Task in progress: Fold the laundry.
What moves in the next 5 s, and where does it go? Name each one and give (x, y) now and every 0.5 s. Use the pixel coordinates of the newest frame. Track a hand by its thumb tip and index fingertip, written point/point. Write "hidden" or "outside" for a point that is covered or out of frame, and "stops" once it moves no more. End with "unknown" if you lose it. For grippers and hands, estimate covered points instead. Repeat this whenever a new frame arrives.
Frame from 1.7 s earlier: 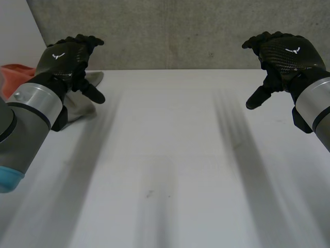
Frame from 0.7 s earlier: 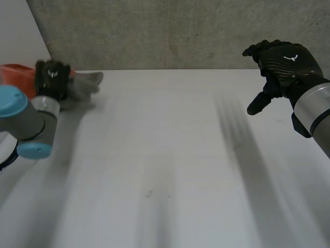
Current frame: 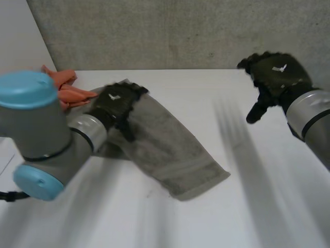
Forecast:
gray towel: (143, 135) (143, 135) (142, 131) (158, 119) (172, 137) (174, 145) (177, 133) (179, 121) (178, 117) (173, 118) (168, 119)
left robot hand: (131, 138)/(147, 91) (93, 143)/(105, 114) (74, 133)/(83, 117) (88, 104)/(98, 85) (120, 112)/(130, 76) (125, 123)/(134, 83) (106, 118)/(113, 90) (88, 114)/(92, 97) (84, 117)/(88, 103) (90, 125)/(95, 110) (96, 133)/(102, 117)
right robot hand: (250, 120)/(239, 66) (205, 168)/(195, 123) (182, 178)/(173, 146) (234, 109)/(225, 91) (255, 93)/(247, 65) (256, 105)/(246, 71) (270, 105)/(255, 77) (283, 106)/(264, 83) (280, 111)/(260, 91) (265, 121)/(247, 101) (250, 130)/(234, 110)

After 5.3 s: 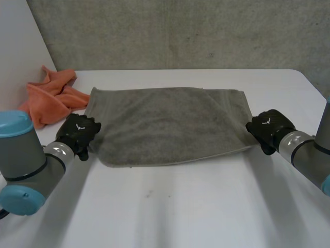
gray towel: (170, 126) (175, 127) (178, 126) (179, 126) (180, 126) (181, 125) (184, 132) (185, 163) (185, 147) (185, 144) (185, 144)
left robot hand: (84, 158)/(98, 131) (89, 167)/(96, 148) (97, 160)/(105, 139) (108, 152)/(113, 131) (118, 145)/(121, 123) (116, 139)/(120, 120) (98, 150)/(105, 133) (88, 185)/(102, 165) (110, 130)/(120, 109) (100, 130)/(111, 98) (98, 158)/(109, 117)
right robot hand: (267, 151)/(250, 130) (283, 146)/(274, 132) (279, 152)/(269, 137) (277, 155)/(267, 140) (275, 158)/(265, 142) (275, 159)/(265, 142) (288, 162)/(272, 143) (305, 184)/(278, 162) (265, 125)/(255, 107) (270, 126)/(257, 90) (277, 154)/(268, 134)

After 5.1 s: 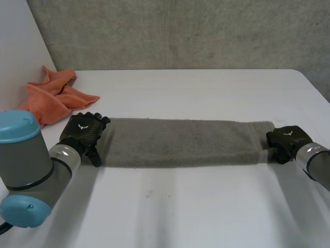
gray towel: (185, 144) (218, 149) (182, 150) (184, 153) (176, 157) (178, 157) (178, 158) (174, 157) (182, 140) (246, 116) (307, 105)
left robot hand: (97, 164)/(109, 120) (94, 153)/(105, 107) (108, 149)/(120, 103) (144, 153)/(158, 110) (108, 144)/(115, 97) (145, 178)/(157, 134) (153, 151)/(172, 100) (153, 137)/(176, 83) (154, 142)/(176, 89) (160, 143)/(183, 89) (168, 142)/(192, 87)
right robot hand: (279, 160)/(270, 143) outside (179, 165)/(157, 145) (227, 178)/(213, 158) (161, 190)/(134, 162) (197, 177)/(182, 142) (214, 182)/(206, 142) (202, 185)/(197, 145) (204, 150)/(200, 123) (267, 119)/(267, 99) (321, 111)/(326, 90)

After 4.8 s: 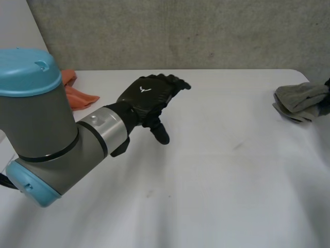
gray towel: (303, 102) (312, 109) (316, 111) (316, 111) (316, 111) (316, 111) (316, 111) (316, 111) (316, 111) hidden hidden
orange towel: (53, 97) (53, 97) (53, 97) (54, 97) (55, 98) (131, 141) (153, 154) (150, 150) (143, 142) (129, 121) (127, 103)
left robot hand: (166, 142)/(189, 87) (172, 142)/(196, 87) (154, 122)/(175, 65) (110, 108)/(124, 63) (59, 109)/(68, 85) (140, 156)/(160, 111) (109, 153)/(128, 110) (88, 127)/(102, 100) (79, 98)/(87, 85) (67, 56)/(71, 45) (54, 26)/(55, 15)
right robot hand: (321, 111)/(326, 90) outside outside outside (238, 164)/(216, 119) (257, 151)/(238, 105) (238, 176)/(215, 132) (223, 158)/(206, 131) (212, 137)/(203, 122) (207, 155)/(196, 126) (218, 129)/(208, 101)

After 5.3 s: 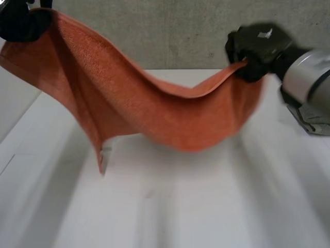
orange towel: (135, 95) (184, 149) (186, 157) (185, 157) (184, 157) (175, 108) (155, 45) (159, 105) (172, 147) (173, 137) (174, 136)
left robot hand: (46, 19)/(46, 8) (87, 105)/(91, 93) (97, 112)/(101, 101) (95, 111)/(99, 100) (93, 111)/(97, 100) (71, 61)/(74, 48) (50, 26)/(53, 12) (62, 125)/(74, 107) (72, 153)/(89, 134) (95, 118)/(104, 101) (104, 124)/(112, 91)
right robot hand: (241, 74)/(232, 59) (247, 132)/(233, 122) (250, 143)/(237, 110) (259, 161)/(251, 125) (268, 184)/(267, 151) (275, 64)/(270, 46) (265, 21)/(259, 7) (255, 119)/(239, 102) (270, 157)/(248, 139) (253, 123)/(243, 106) (257, 140)/(247, 112)

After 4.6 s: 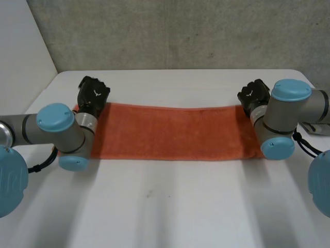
orange towel: (173, 133) (175, 136) (186, 139) (191, 141) (151, 145) (152, 146) (148, 146) (147, 146) stops
left robot hand: (101, 110)/(108, 93) (105, 127)/(113, 90) (106, 133)/(116, 86) (101, 130)/(111, 80) (82, 124)/(88, 74) (115, 158)/(126, 119) (93, 145)/(100, 113) (102, 151)/(115, 114) (93, 148)/(105, 110) (84, 147)/(92, 111) (91, 160)/(101, 134)
right robot hand: (247, 114)/(240, 97) (259, 147)/(249, 116) (288, 147)/(277, 119) (281, 138)/(267, 121) (132, 160)/(105, 136) (183, 167)/(162, 129) (195, 168)/(180, 136) (197, 168)/(183, 138) stops

